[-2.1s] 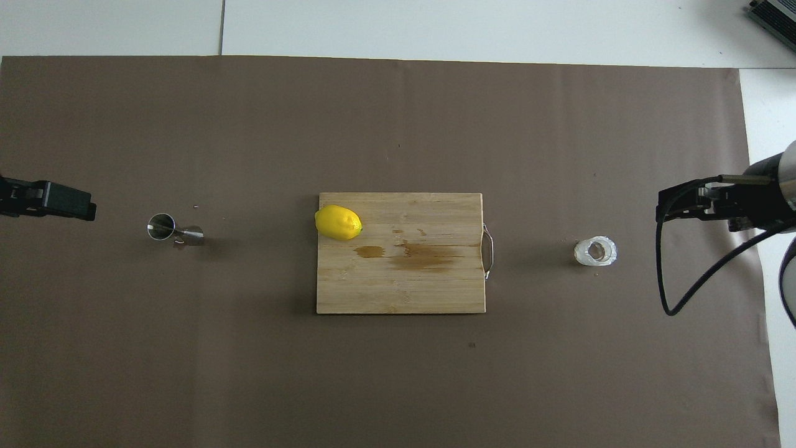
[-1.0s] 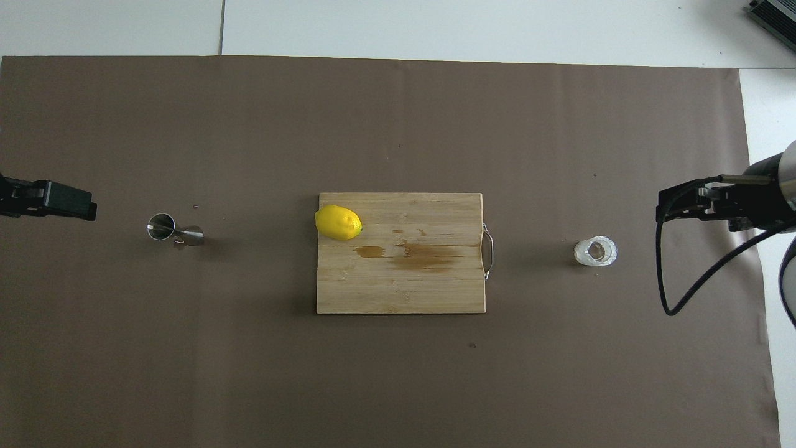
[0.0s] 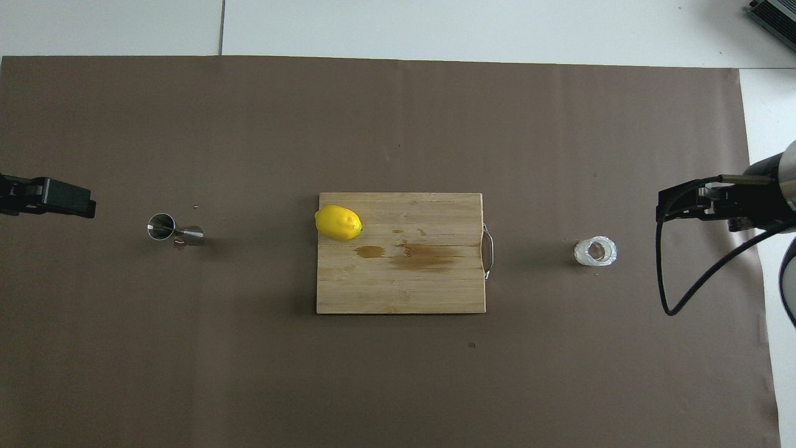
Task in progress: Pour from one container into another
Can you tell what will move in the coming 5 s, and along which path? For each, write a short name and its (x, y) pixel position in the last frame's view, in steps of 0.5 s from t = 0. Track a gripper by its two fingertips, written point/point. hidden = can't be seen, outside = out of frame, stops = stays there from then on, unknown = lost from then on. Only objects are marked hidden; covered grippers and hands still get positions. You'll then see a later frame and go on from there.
robot's left gripper: (87, 208)/(15, 206) (90, 205)/(29, 212) (92, 198)/(46, 228) (129, 203)/(91, 240) (152, 198)/(123, 240) (155, 198)/(130, 240) (168, 203)/(144, 244) (175, 211)/(149, 251) (173, 214)/(147, 255) (175, 212)/(149, 253) (176, 218)/(158, 249)

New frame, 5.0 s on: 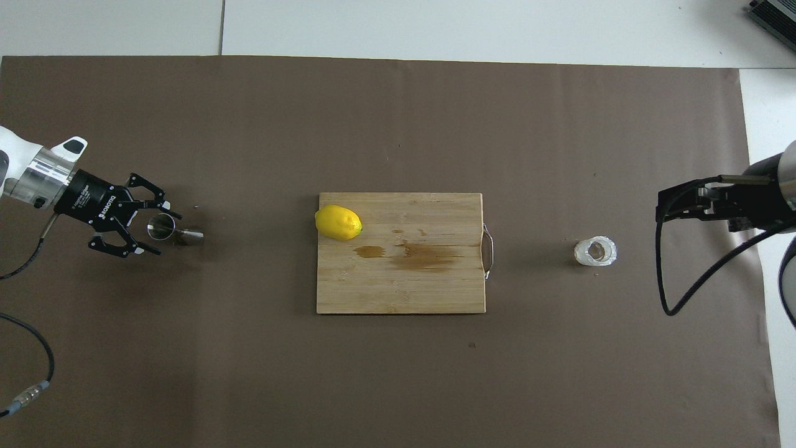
metal jigger: (174, 230) (173, 232) (173, 233) (177, 232) (195, 228) (211, 226) (255, 225) (334, 221) (373, 221) (414, 231) (431, 236)
robot's left gripper: (176, 217)/(157, 250) (175, 222)/(161, 247) (176, 225)/(166, 243) (178, 224)/(168, 242) (201, 218)/(191, 237) (223, 217)/(212, 237) (277, 216)/(265, 236) (342, 212)/(332, 231) (400, 214)/(392, 233) (433, 225)/(425, 244) (434, 228)/(427, 246)

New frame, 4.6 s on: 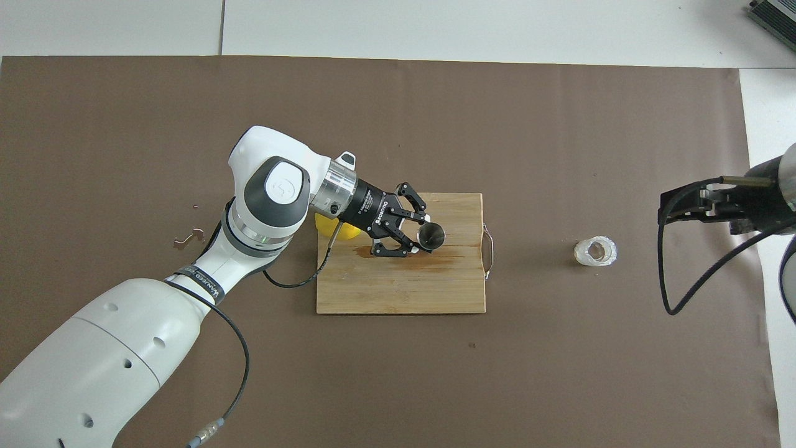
robot's left gripper: (434, 227)/(427, 246) (434, 227)/(427, 246) (434, 222)/(423, 250) (415, 221)/(389, 263) (336, 229)/(295, 268) (269, 226)/(214, 252) (206, 213)/(145, 224) (170, 197)/(109, 208) (169, 201)/(109, 208) (142, 207)/(82, 213) (105, 212)/(37, 219)
robot's right gripper: (732, 225)/(664, 216) (733, 225)/(665, 216) (733, 225)/(665, 216) (733, 225)/(665, 216) (731, 223)/(664, 219) (723, 219)/(662, 235) (708, 214)/(667, 255) (685, 215)/(666, 264) (644, 222)/(641, 269) (623, 226)/(626, 272) (612, 235)/(615, 279)

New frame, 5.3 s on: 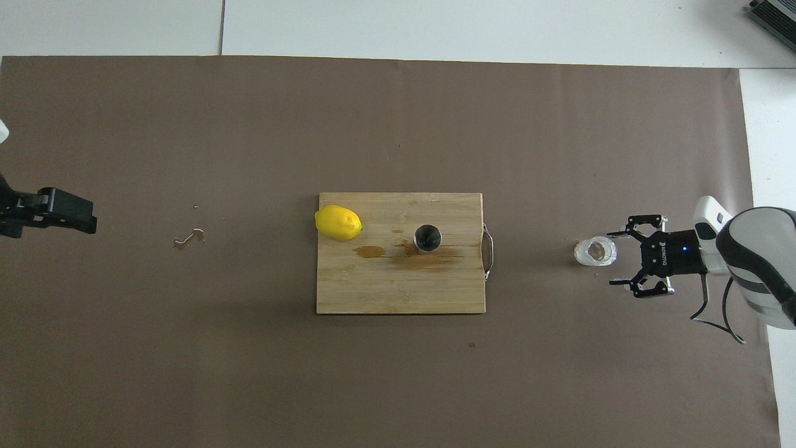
small clear glass: (596, 251) (596, 251) (596, 251) (595, 254) (588, 257) (579, 244) (557, 228) (517, 213) (481, 212) (465, 213) (455, 219)
robot's left gripper: (85, 225)/(14, 230) (75, 219)/(4, 225) (81, 204)/(9, 208) (83, 200)/(11, 203) (82, 199)/(9, 202) stops
robot's right gripper: (606, 237)/(609, 280) (595, 237)/(598, 279) (590, 238)/(592, 281) (584, 246)/(585, 276) (580, 248)/(581, 270) (571, 233)/(571, 256) (551, 217)/(550, 241) (512, 201)/(509, 226) (473, 202)/(469, 227) (464, 204)/(462, 230) (462, 210)/(462, 236)

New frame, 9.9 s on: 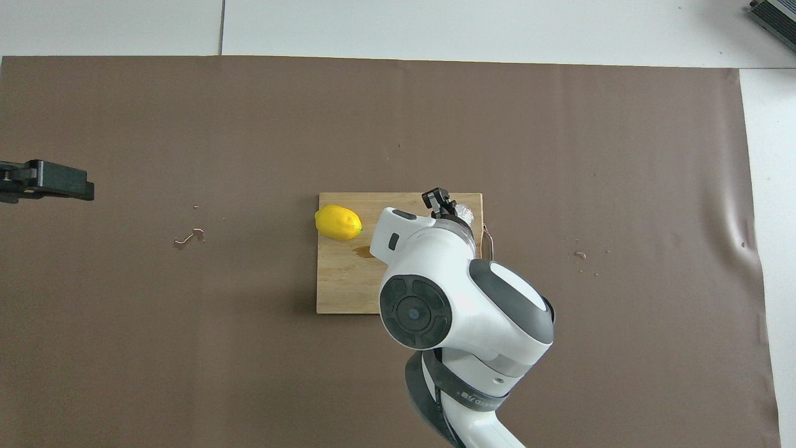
small clear glass: (458, 218) hidden hidden (473, 220) (496, 219) (524, 235) (560, 247) (572, 248) (580, 247) stops
robot's left gripper: (84, 190)/(11, 194) (82, 190)/(9, 194) (82, 190)/(8, 193) (84, 190)/(10, 193) (85, 190)/(11, 193) (90, 190)/(16, 191) (93, 189)/(20, 191) (94, 183)/(20, 183) stops
robot's right gripper: (451, 205)/(461, 230) (461, 206)/(468, 231) (469, 207)/(473, 233) (495, 203)/(498, 228) (512, 215)/(514, 239) (529, 227)/(530, 250) (557, 235)/(558, 257) (570, 237)/(570, 259) (581, 228)/(581, 265) (600, 210)/(596, 255) (623, 185)/(606, 231)

